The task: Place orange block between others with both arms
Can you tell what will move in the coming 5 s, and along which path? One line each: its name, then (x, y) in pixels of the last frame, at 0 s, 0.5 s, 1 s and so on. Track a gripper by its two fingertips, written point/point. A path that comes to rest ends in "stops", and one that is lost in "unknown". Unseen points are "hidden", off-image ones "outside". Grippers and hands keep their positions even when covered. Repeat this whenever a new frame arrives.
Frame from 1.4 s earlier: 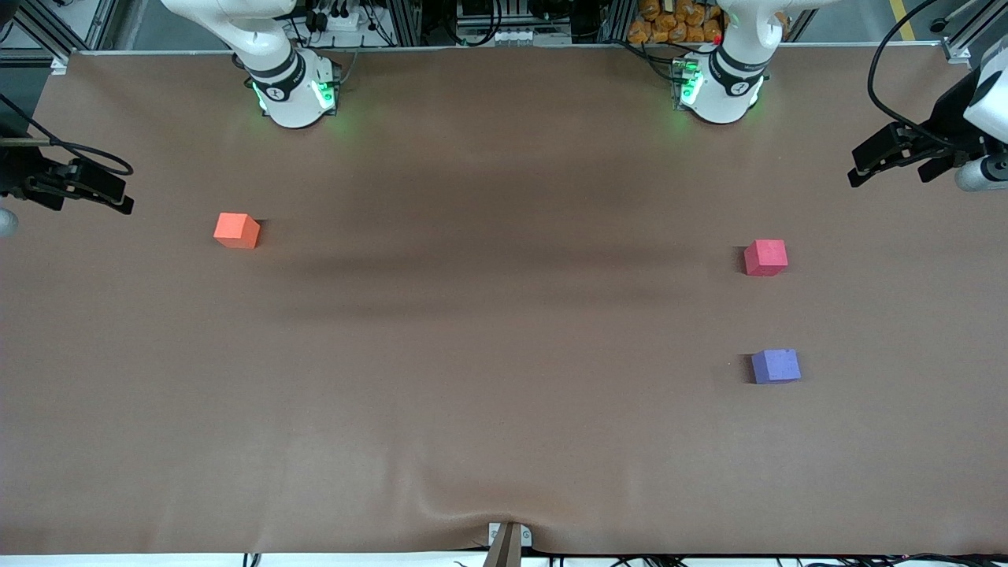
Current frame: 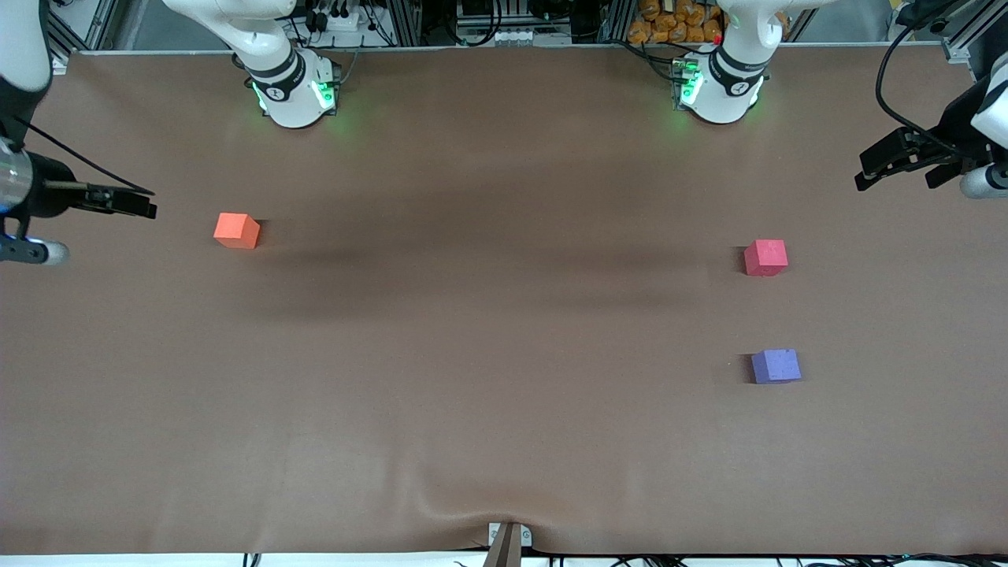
orange block: (236, 230) (236, 230) (236, 230) (236, 230) (238, 232) (234, 232) (264, 273) (336, 299) (409, 308) (468, 298) (494, 284)
robot's right gripper: (98, 204)/(153, 211) (135, 218)/(180, 227) (177, 235)/(215, 242) (206, 228)/(242, 233) (217, 228)/(252, 232) (220, 228)/(242, 230) (252, 270)/(273, 269) (322, 300)/(343, 296) (396, 305)/(418, 307) (462, 290)/(484, 299) (488, 278)/(509, 288)

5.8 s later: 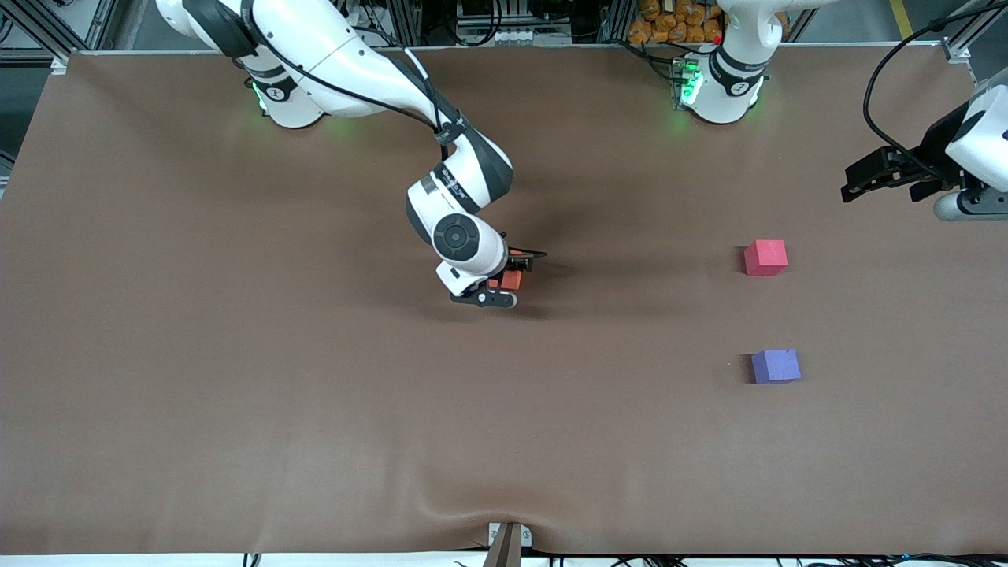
robot's left gripper: (846, 197)/(909, 195) (848, 197)/(910, 195) (843, 201)/(905, 199) (844, 204)/(907, 202) (836, 216)/(898, 215) (738, 263)/(794, 270) (628, 290)/(677, 296) (552, 276)/(598, 279) (513, 277)/(558, 278) (494, 276)/(537, 276) (484, 270)/(527, 272)
robot's right gripper: (489, 264)/(521, 267) (484, 270)/(523, 272) (433, 280)/(478, 280) (260, 283)/(313, 275) (137, 217)/(196, 214) (72, 181)/(137, 178) (81, 193)/(143, 195) (85, 204)/(149, 202) stops

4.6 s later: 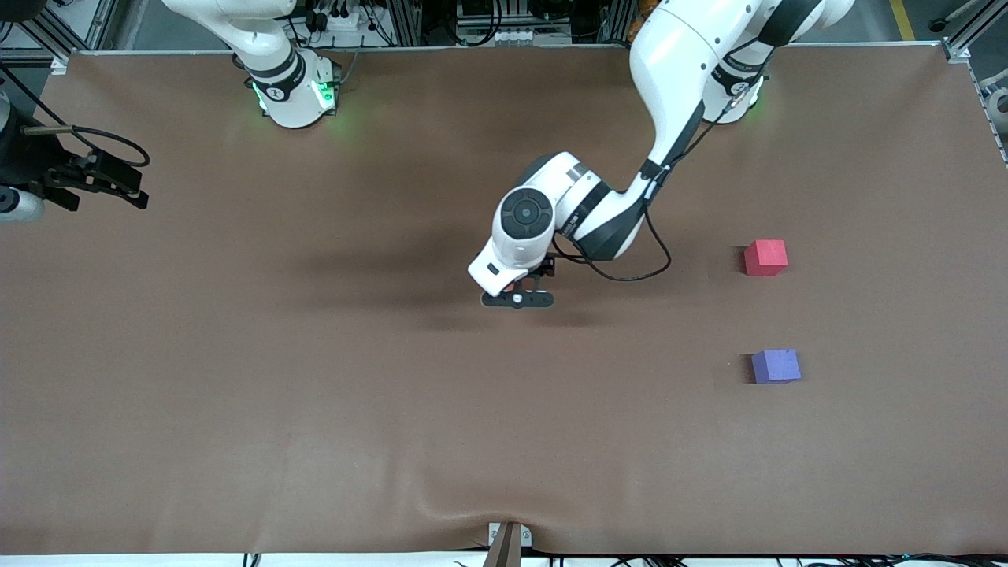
orange block: hidden hidden (506, 274) (506, 274) (506, 274) (510, 279) (515, 285) hidden (726, 328) (769, 313) (778, 305)
robot's left gripper: (491, 273)/(534, 274) (482, 269)/(525, 271) (481, 269)/(523, 271) (482, 270)/(523, 270) (484, 270)/(524, 269) (492, 272)/(517, 272) (521, 307)/(546, 303) (633, 328)/(660, 324) (724, 333)/(750, 332) (766, 306)/(792, 307) (764, 301)/(788, 303)

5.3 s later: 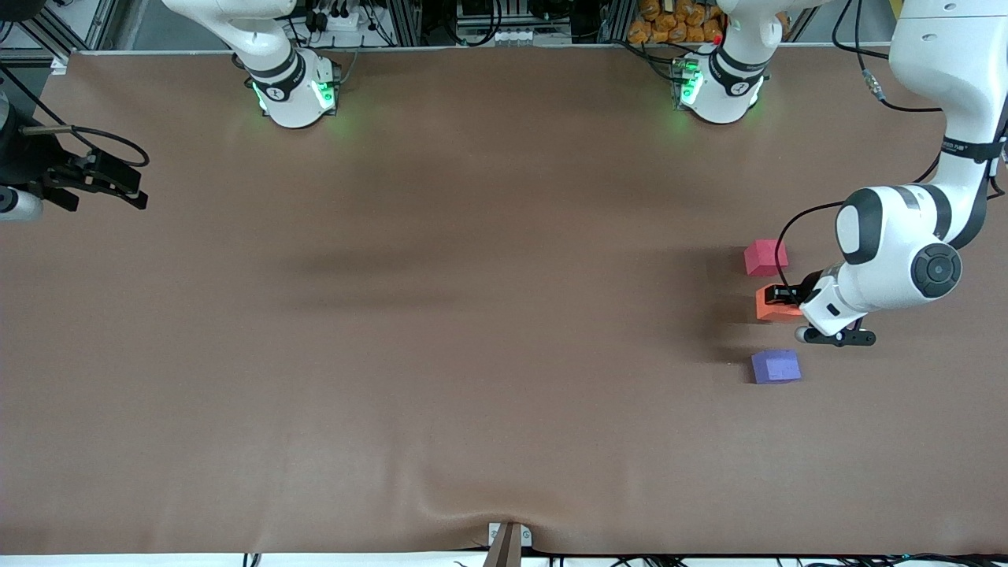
robot's left gripper: (768, 300)/(792, 301) (767, 303)/(790, 304) (763, 305)/(787, 306) (762, 307)/(786, 307) (759, 311)/(782, 310) (761, 311)/(784, 311) (758, 312)/(789, 312) (774, 326)/(816, 324) (799, 318)/(847, 315) (824, 277)/(880, 272) (832, 242)/(892, 238)

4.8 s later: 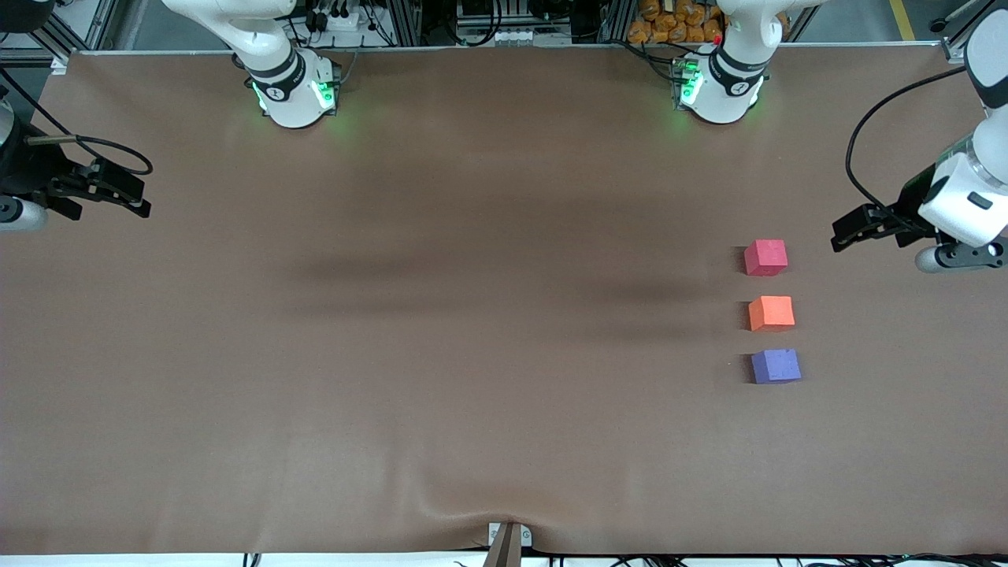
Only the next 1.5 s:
robot's left gripper: (837, 247)/(896, 241) (832, 230)/(893, 227) (855, 212)/(918, 206) (854, 206)/(918, 202)

